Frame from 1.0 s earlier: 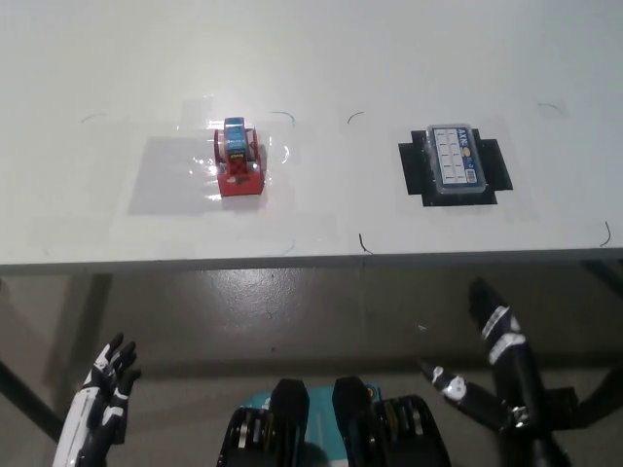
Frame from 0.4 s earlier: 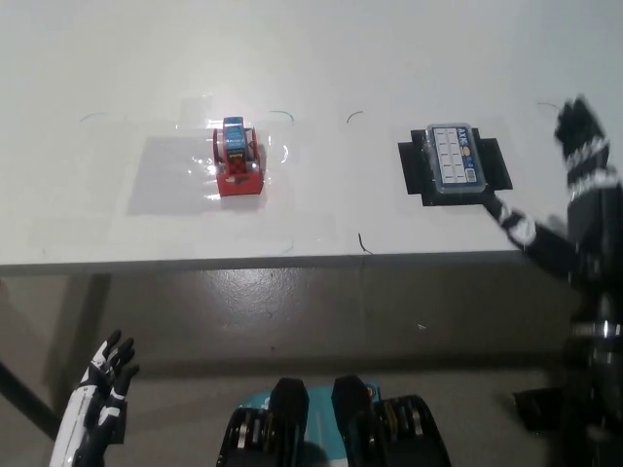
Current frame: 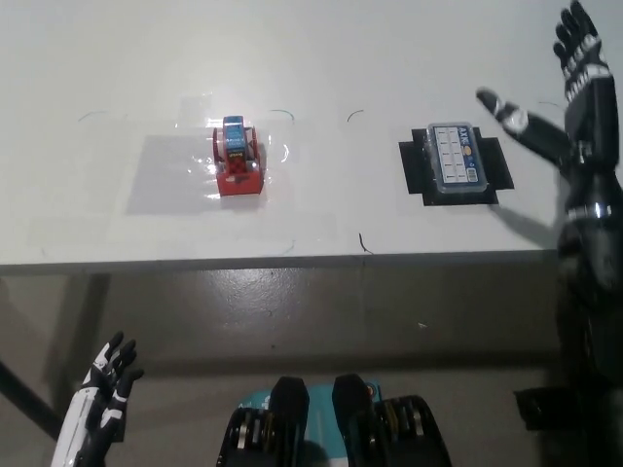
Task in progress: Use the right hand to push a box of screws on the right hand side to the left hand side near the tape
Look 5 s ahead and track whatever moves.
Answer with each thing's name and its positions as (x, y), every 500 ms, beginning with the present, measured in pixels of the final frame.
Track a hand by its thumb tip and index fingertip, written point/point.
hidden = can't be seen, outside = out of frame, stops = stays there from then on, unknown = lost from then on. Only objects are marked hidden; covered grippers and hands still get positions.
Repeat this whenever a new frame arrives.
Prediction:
clear plastic box of screws: (456, 159) (456, 159) (456, 159) (456, 159) (456, 159) (449, 158) (423, 163) (384, 169) (351, 177) (322, 184) (293, 190)
left robot hand: (131, 374)/(121, 334) (130, 383)/(120, 343) (124, 407)/(118, 367) (126, 404)/(120, 365) (127, 400)/(120, 360) (128, 396)/(122, 356) (126, 391)/(121, 350) (124, 391)/(120, 350) (123, 398)/(122, 356) (119, 412)/(118, 372) (119, 413)/(119, 373)
right robot hand: (480, 93)/(574, 3) (439, 99)/(512, 41) (443, 100)/(513, 54) (455, 109)/(524, 71) (433, 135)/(496, 104) (419, 133)/(481, 108) (399, 131)/(459, 112) (362, 137)/(420, 118) (331, 145)/(391, 125) (309, 147)/(366, 133) (293, 142)/(344, 142)

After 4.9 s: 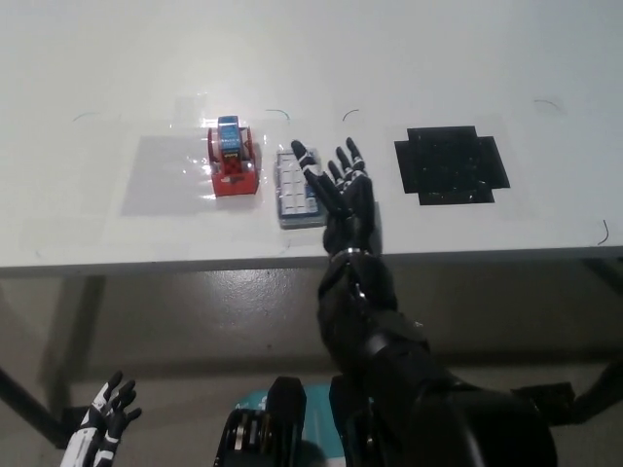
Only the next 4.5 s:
clear plastic box of screws: (300, 189) (272, 195) stops
red tape dispenser: (235, 158) (223, 158) stops
left robot hand: (120, 413)/(120, 373) (119, 413)/(119, 372) (118, 410)/(117, 370) (117, 406)/(114, 369) (117, 405)/(115, 366) (117, 392)/(112, 350) (112, 374)/(106, 332) (110, 366)/(108, 320) (106, 364)/(107, 319) (99, 359)/(104, 315)
right robot hand: (295, 143)/(349, 139) (287, 138)/(333, 150) (295, 130)/(343, 141) (317, 108)/(388, 85) (375, 147)/(459, 88) (439, 338)/(522, 232) (412, 411)/(474, 311) (416, 393)/(477, 311) (425, 384)/(488, 307) (422, 377)/(484, 302)

